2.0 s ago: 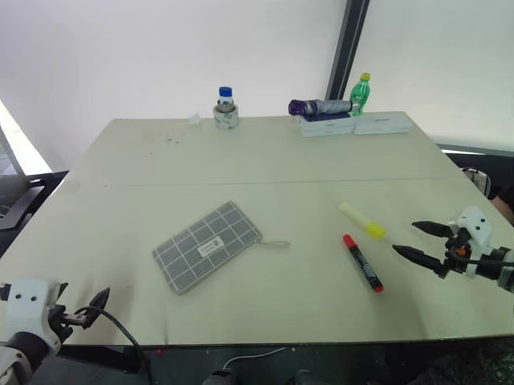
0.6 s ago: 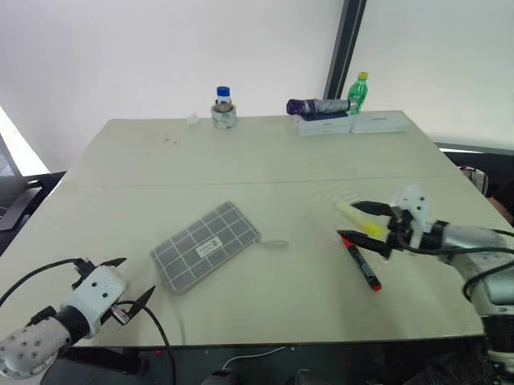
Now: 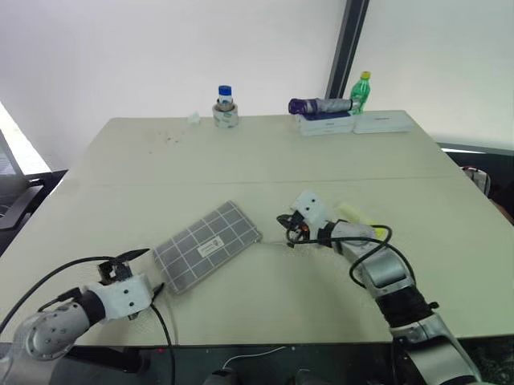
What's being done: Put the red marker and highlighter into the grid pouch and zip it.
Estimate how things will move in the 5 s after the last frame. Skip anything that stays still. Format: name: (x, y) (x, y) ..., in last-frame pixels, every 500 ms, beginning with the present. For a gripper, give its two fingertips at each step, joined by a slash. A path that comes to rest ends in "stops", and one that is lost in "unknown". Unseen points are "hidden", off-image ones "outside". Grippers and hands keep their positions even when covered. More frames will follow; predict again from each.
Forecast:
grey grid pouch: (207, 247) (206, 244) (200, 247) (196, 245) (202, 234) (214, 219) (222, 224) (226, 221) (230, 219) stops
left gripper: (150, 249)/(165, 283) (158, 241)/(167, 281) (170, 243)/(173, 279) (181, 260)/(178, 272) (182, 243)/(183, 250) (186, 230)/(194, 233) (194, 235)/(202, 238) (199, 234)/(207, 237) (203, 233)/(211, 235) stops
right gripper: (276, 218)/(285, 215) (257, 229)/(261, 227) (252, 232)/(256, 229) (252, 233)/(256, 229) (260, 225)/(266, 218) (275, 206)/(289, 188) (261, 212)/(275, 195) (261, 207)/(267, 200) (252, 212)/(254, 209) (256, 212)/(267, 199) (264, 206)/(275, 195)

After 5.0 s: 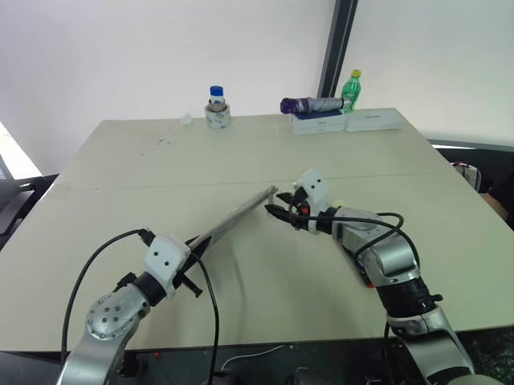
grey grid pouch: (231, 221) (234, 218) (255, 214) (267, 210) (266, 222) (277, 221) (274, 217) (277, 216) (280, 221) (294, 220) (284, 215)
red and black marker: (357, 260) (357, 260) hidden (359, 261) (363, 262) (366, 261) (350, 224) (339, 220) (332, 217) (307, 225) hidden
left gripper: (204, 233)/(212, 236) (206, 231)/(214, 234) (226, 227)/(233, 230) (237, 225)/(243, 230) (237, 233)/(239, 239) (247, 232)/(249, 237) (244, 226)/(247, 232) (245, 225)/(248, 230) (252, 232)/(254, 238) (267, 233)/(267, 240) (252, 222)/(256, 227)
right gripper: (264, 206)/(275, 195) (263, 204)/(266, 201) (237, 230)/(239, 226) (243, 252)/(248, 235) (347, 249)/(364, 235) (357, 265)/(370, 257) (347, 228)/(352, 219) (335, 224)/(338, 214) (318, 221)/(320, 213) (289, 232)/(292, 222) (309, 219)/(315, 188)

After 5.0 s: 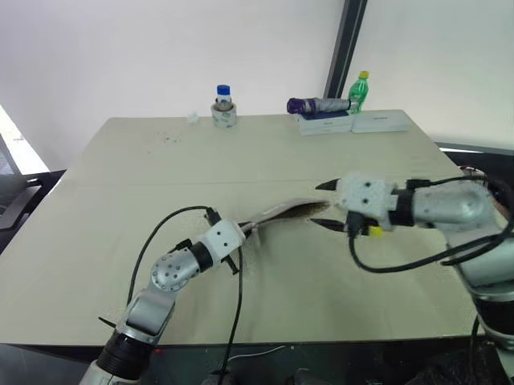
grey grid pouch: (284, 215) (273, 205) (273, 205) (271, 205) (280, 210) (290, 216) (289, 214) (290, 195) (289, 190) (289, 192) (292, 197)
yellow highlighter: (361, 219) (361, 219) (360, 219) (336, 205) (321, 212) (308, 216) (296, 209) (300, 181) (298, 173) (299, 175) (302, 179)
left gripper: (252, 222)/(256, 227) (245, 217)/(248, 222) (245, 217)/(248, 222) (243, 216)/(247, 221) (253, 221)/(256, 226) (264, 227)/(267, 233) (259, 221)/(263, 226) (264, 206)/(269, 211) (264, 202)/(270, 207) (266, 204)/(271, 208) (269, 207)/(274, 212)
right gripper: (309, 219)/(315, 188) (352, 229)/(367, 211) (356, 226)/(365, 213) (344, 216)/(348, 201) (323, 220)/(324, 205) (303, 222)/(300, 207) (310, 216)/(316, 178) (297, 208)/(300, 201) (280, 212)/(283, 206) (267, 221)/(280, 201) (271, 208)/(274, 204)

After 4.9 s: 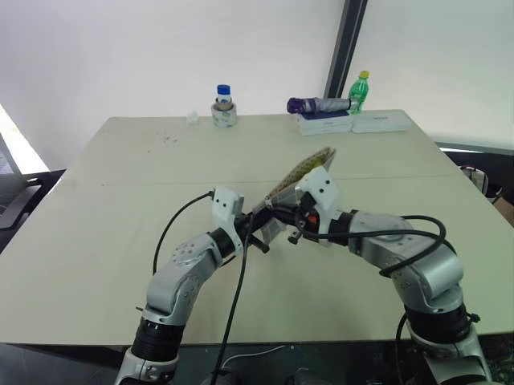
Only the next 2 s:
grey grid pouch: (293, 196) (290, 205) (277, 211) (255, 213) (245, 217)
left gripper: (269, 206)/(274, 211) (269, 210)/(274, 214) (252, 217)/(256, 221) (223, 210)/(238, 231) (201, 212)/(219, 235)
right gripper: (268, 209)/(271, 205) (280, 204)/(283, 201) (318, 185)/(320, 182) (327, 192)/(344, 177) (333, 211)/(352, 193)

